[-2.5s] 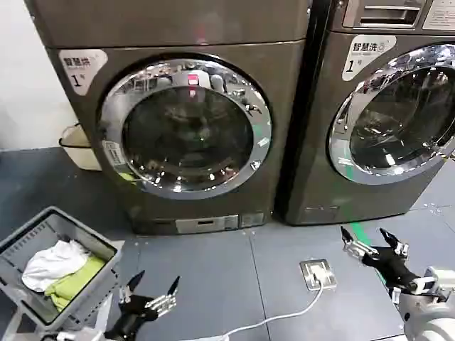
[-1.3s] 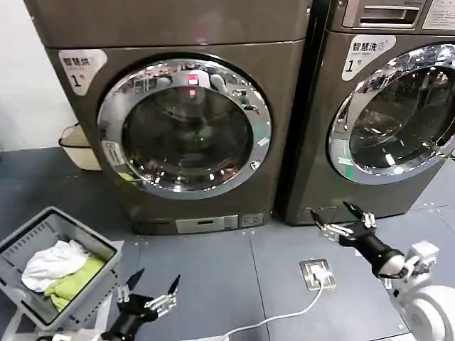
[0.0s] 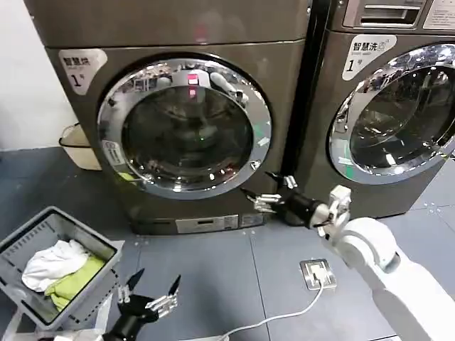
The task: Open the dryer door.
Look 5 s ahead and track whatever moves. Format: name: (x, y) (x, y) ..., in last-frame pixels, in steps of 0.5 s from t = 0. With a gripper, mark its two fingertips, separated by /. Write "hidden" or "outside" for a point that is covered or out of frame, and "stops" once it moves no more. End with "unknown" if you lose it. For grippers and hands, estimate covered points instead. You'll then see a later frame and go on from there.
right gripper: (240, 188)/(265, 172) (223, 182)/(248, 166) (206, 176)/(231, 160) (189, 170)/(214, 153) (177, 169)/(202, 152) (163, 168)/(189, 150) (148, 166)/(176, 148) (133, 164)/(161, 147) (122, 164)/(152, 146) (114, 163)/(144, 144) (103, 165)/(133, 145)

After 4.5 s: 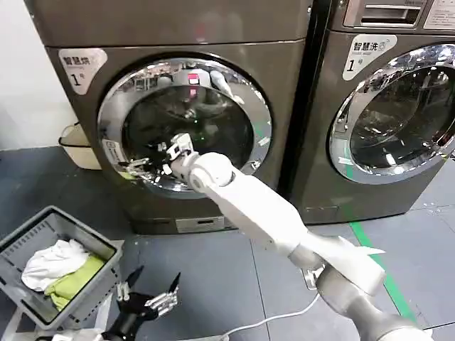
round chrome-rimmed dryer door: (185, 129) (185, 129) (185, 129) (185, 129) (185, 129) (185, 129) (185, 129) (184, 129) (180, 132) (170, 140) (163, 148)
left gripper: (144, 266)/(180, 272) (144, 265)/(180, 271) (143, 263)/(180, 270) (142, 262)/(179, 269) (142, 262)/(179, 269) (142, 261)/(179, 268) (141, 260)/(178, 266) (140, 260)/(177, 266) (137, 260)/(175, 266) (113, 263)/(154, 267) (69, 259)/(113, 261)
right gripper: (114, 163)/(144, 144) (103, 165)/(133, 145) (102, 166)/(132, 146) (103, 167)/(131, 147) (105, 168)/(129, 148) (107, 169)/(132, 148) (108, 172)/(132, 150) (101, 177)/(126, 153) (90, 185)/(116, 159) (75, 200)/(103, 170) (69, 218)/(100, 182)

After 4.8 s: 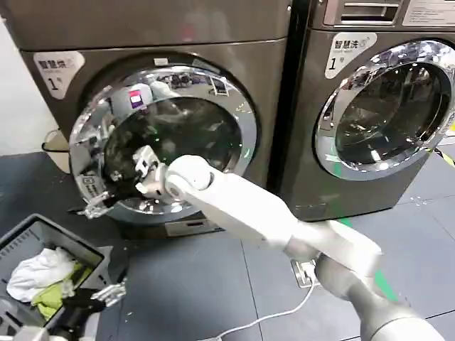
round chrome-rimmed dryer door: (163, 146) (162, 152) (164, 158) (172, 165) (184, 171) (190, 176) (191, 177) (193, 179) (200, 184) (227, 192) (292, 198)
left gripper: (82, 266)/(127, 269) (48, 249)/(91, 249) (28, 225)/(68, 226) (37, 203)/(74, 206) (69, 187)/(102, 197) (107, 179)/(134, 196) (137, 180)/(161, 202) (156, 183)/(180, 206) (174, 181)/(199, 204) (207, 171)/(229, 197) (242, 165)/(263, 190)
right gripper: (68, 211)/(98, 178) (71, 227)/(102, 188) (78, 245)/(106, 198) (98, 259)/(117, 206) (126, 261)/(138, 208) (177, 247)/(183, 199) (243, 223)/(253, 182) (304, 207)/(322, 171) (374, 203)/(408, 174) outside outside

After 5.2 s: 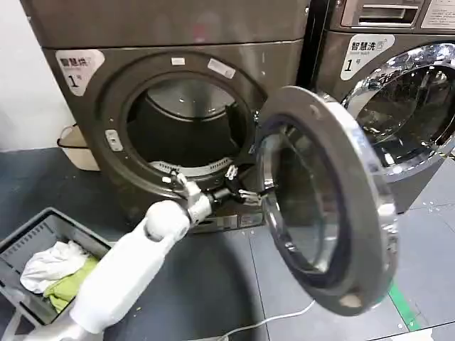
round chrome-rimmed dryer door: (326, 199) (347, 160) (356, 147) (357, 151) stops
left gripper: (255, 164)/(276, 188) (272, 160)/(294, 183) (277, 159)/(299, 181) (274, 160)/(296, 182) (222, 179)/(242, 193) (159, 201)/(176, 206) (90, 227)/(104, 229) (46, 268)/(80, 249) (44, 278)/(75, 255) (41, 279)/(73, 256) (40, 280)/(72, 256)

